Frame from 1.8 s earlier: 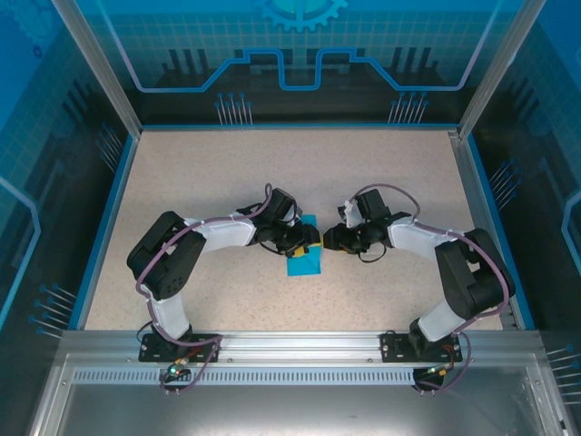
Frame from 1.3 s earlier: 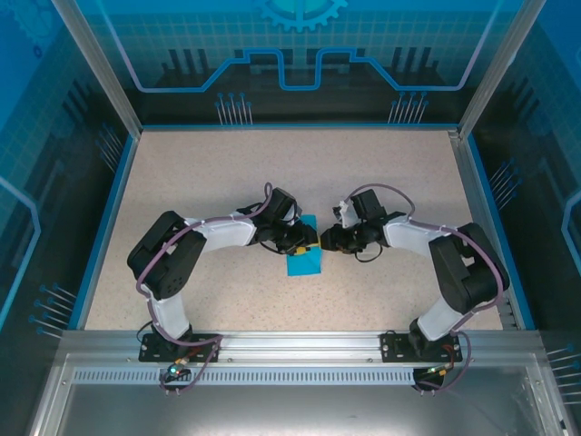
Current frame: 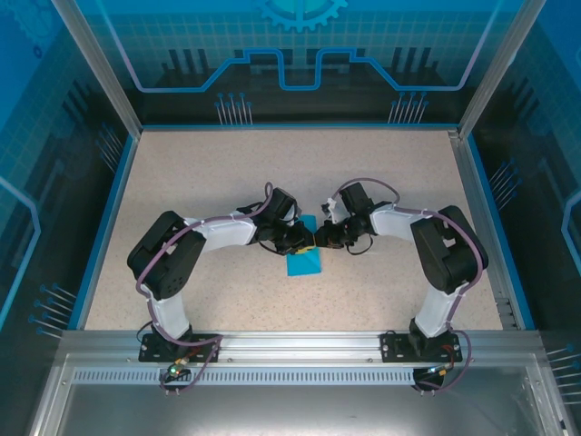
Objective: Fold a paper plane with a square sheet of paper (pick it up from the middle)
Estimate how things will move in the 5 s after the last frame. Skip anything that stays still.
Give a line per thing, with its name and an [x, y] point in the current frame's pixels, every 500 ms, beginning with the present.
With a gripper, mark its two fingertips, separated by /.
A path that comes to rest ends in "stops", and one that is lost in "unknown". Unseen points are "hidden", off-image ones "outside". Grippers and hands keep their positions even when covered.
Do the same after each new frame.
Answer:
robot's right gripper: [314, 245]/[316, 245] [314, 247]/[316, 248] [314, 246]/[316, 246] [314, 246]/[316, 247] [314, 247]/[316, 247] [314, 246]/[316, 246] [315, 244]/[317, 245] [316, 244]/[318, 245] [316, 245]/[319, 245] [320, 240]/[323, 240] [315, 267]/[317, 267]

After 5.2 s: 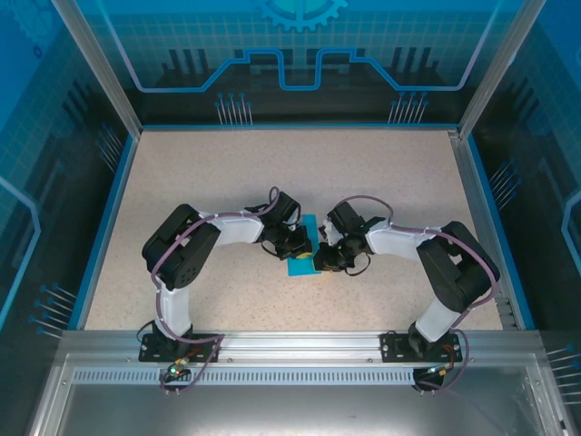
robot's left gripper: [309, 255]/[310, 254] [310, 255]/[310, 254] [310, 255]/[310, 254] [307, 252]/[308, 252] [307, 251]/[307, 251] [307, 250]/[307, 250] [304, 248]/[304, 247] [293, 239]/[293, 238] [280, 223]/[281, 222] [307, 250]/[307, 250] [307, 255]/[307, 255]

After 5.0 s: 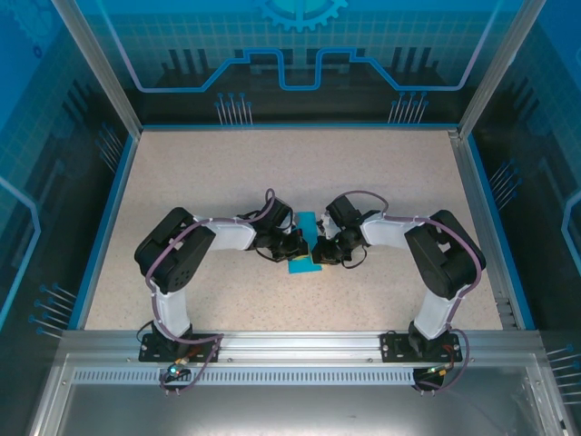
robot's left gripper: [307, 255]/[307, 255] [300, 250]/[300, 249] [293, 245]/[293, 245] [291, 243]/[291, 243] [290, 244]/[290, 244] [290, 244]/[290, 244] [288, 240]/[292, 237] [287, 244]/[294, 240] [290, 251]/[297, 246] [291, 249]/[300, 243] [291, 249]/[300, 241]
robot's right gripper: [315, 264]/[317, 264] [316, 265]/[318, 265] [315, 263]/[317, 263] [297, 250]/[299, 250] [303, 257]/[305, 257] [318, 266]/[320, 266] [314, 244]/[318, 244] [305, 239]/[310, 240] stops

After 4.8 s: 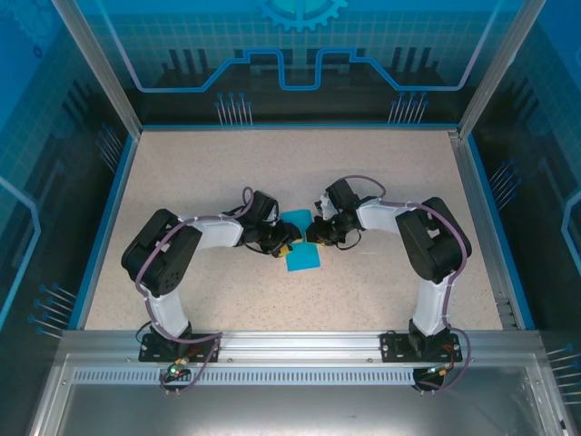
blue folded paper: [300, 240] [300, 240] [300, 240] [300, 240] [300, 240] [300, 240] [299, 235] [275, 215] [255, 201] [268, 215] [276, 217]
robot's left gripper: [291, 249]/[300, 241] [290, 250]/[298, 242] [295, 241]/[300, 236] [292, 248]/[299, 242] [292, 248]/[298, 243] [294, 247]/[297, 245] [294, 242]/[295, 241] [277, 204]/[278, 204] [267, 207]/[267, 207] [287, 226]/[287, 226] [296, 232]/[303, 236]
robot's right gripper: [308, 241]/[312, 242] [308, 241]/[312, 242] [308, 241]/[312, 242] [308, 241]/[312, 242] [308, 241]/[312, 242] [308, 241]/[312, 242] [318, 218]/[331, 223] [333, 205]/[358, 212] [350, 209]/[377, 220] [363, 213]/[390, 227] [363, 216]/[389, 230]

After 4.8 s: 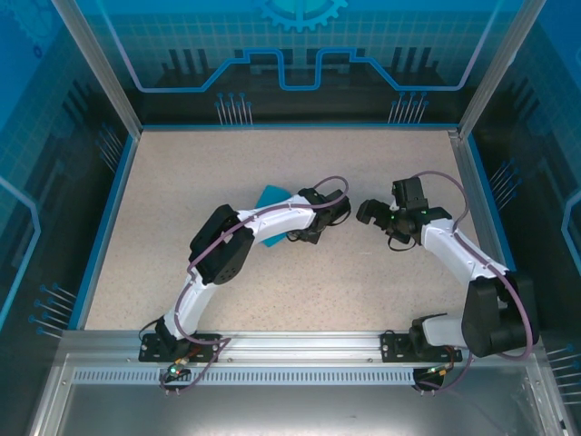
blue folded paper: [273, 216] [281, 219] [289, 223] [296, 226] [304, 230] [311, 234] stops
robot's left gripper: [292, 230]/[296, 232] [302, 231]/[317, 235] [246, 227]/[269, 217] [224, 238]/[249, 222] [230, 237]/[254, 220] [263, 236]/[284, 225] [305, 231]/[318, 224] [300, 239]/[315, 233] [300, 239]/[315, 232] [299, 239]/[315, 231] [299, 231]/[315, 223]
robot's right gripper: [363, 215]/[389, 229] [361, 208]/[387, 222] [297, 207]/[320, 209] [265, 232]/[282, 232] [278, 249]/[293, 244] [304, 241]/[321, 241] [323, 250]/[337, 256] [321, 254]/[335, 259] [317, 254]/[329, 259] [318, 253]/[325, 256] [321, 250]/[322, 250]

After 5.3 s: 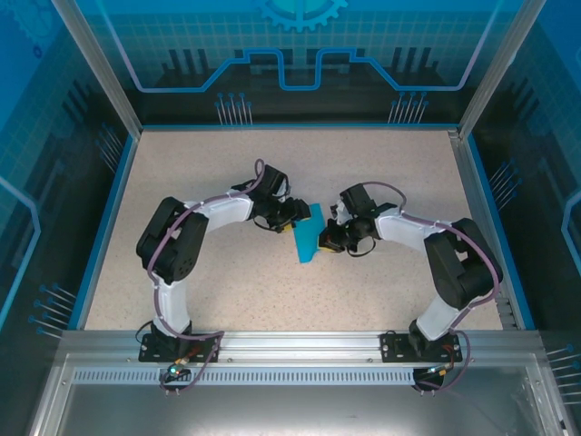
robot's left gripper: [295, 226]/[308, 219] [294, 231]/[306, 225] [294, 231]/[306, 225] [295, 231]/[304, 227] [295, 231]/[304, 226] [295, 231]/[304, 226] [295, 231]/[304, 226] [295, 231]/[304, 226] [280, 220]/[290, 212] [277, 223]/[287, 215] [293, 231]/[296, 229]
robot's right gripper: [319, 246]/[319, 247] [312, 243]/[313, 243] [308, 238]/[308, 239] [305, 238]/[305, 238] [305, 240]/[305, 240] [304, 240]/[305, 240] [304, 240]/[304, 241] [304, 241]/[304, 241] [300, 239]/[305, 241] [296, 237]/[304, 241] [302, 241]/[303, 241]

